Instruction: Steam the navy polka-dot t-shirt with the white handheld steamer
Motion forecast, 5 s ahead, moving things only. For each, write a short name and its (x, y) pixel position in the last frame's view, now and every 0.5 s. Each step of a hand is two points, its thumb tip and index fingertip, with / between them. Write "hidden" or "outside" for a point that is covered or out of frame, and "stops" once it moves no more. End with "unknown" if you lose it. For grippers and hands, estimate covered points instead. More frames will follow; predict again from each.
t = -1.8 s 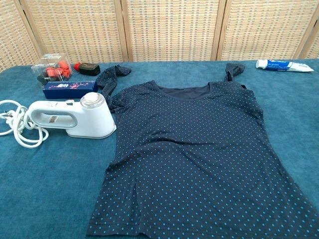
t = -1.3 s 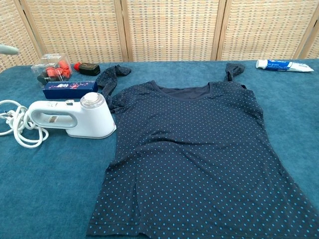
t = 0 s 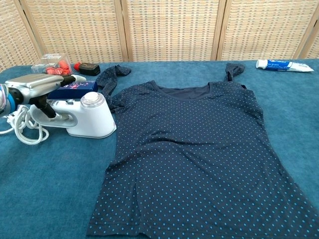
white handheld steamer: (79, 116) (84, 114) (89, 113) (93, 110) (96, 101) (115, 82) (162, 88) (195, 131) (201, 164) (195, 171) (178, 159)
five-fingered robot hand: (68, 117)/(86, 80) (76, 114)/(96, 81) (81, 114)/(97, 86) (85, 110)/(93, 93) (86, 102)/(95, 83) (100, 81)/(114, 60) (145, 84)/(165, 65) (178, 122)/(200, 108) (184, 150)/(206, 139) (177, 158)/(199, 146) (160, 149)/(181, 137)

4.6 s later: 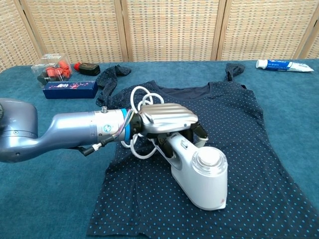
white handheld steamer: (193, 171) (174, 156) (177, 162) (189, 176) (176, 167) (156, 154) (171, 181) (160, 177) (136, 162) (137, 177) (142, 178)
five-fingered robot hand: (175, 159)/(197, 147) (157, 147)/(177, 135) (158, 151)/(180, 140) (169, 163)/(191, 151) (156, 155)/(178, 144) (137, 145)/(158, 133) (150, 167)/(173, 155) (139, 163)/(163, 152) (117, 151)/(138, 139) (115, 163)/(139, 153) (122, 162)/(147, 153)

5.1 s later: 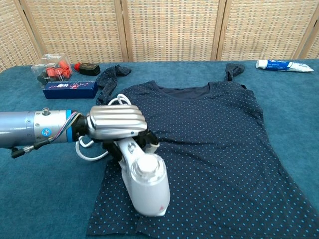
white handheld steamer: (144, 177) (138, 147) (141, 121) (152, 114) (161, 130) (165, 141) (144, 130) (123, 105) (81, 78) (53, 85) (58, 104)
five-fingered robot hand: (124, 161)/(149, 152) (124, 137)/(143, 127) (130, 115)/(144, 105) (140, 109)/(153, 98) (148, 123)/(161, 112) (151, 133)/(166, 122) (132, 123)/(147, 113) (111, 101)/(124, 89) (70, 77)/(82, 64) (43, 86)/(53, 73) (50, 105)/(62, 91)

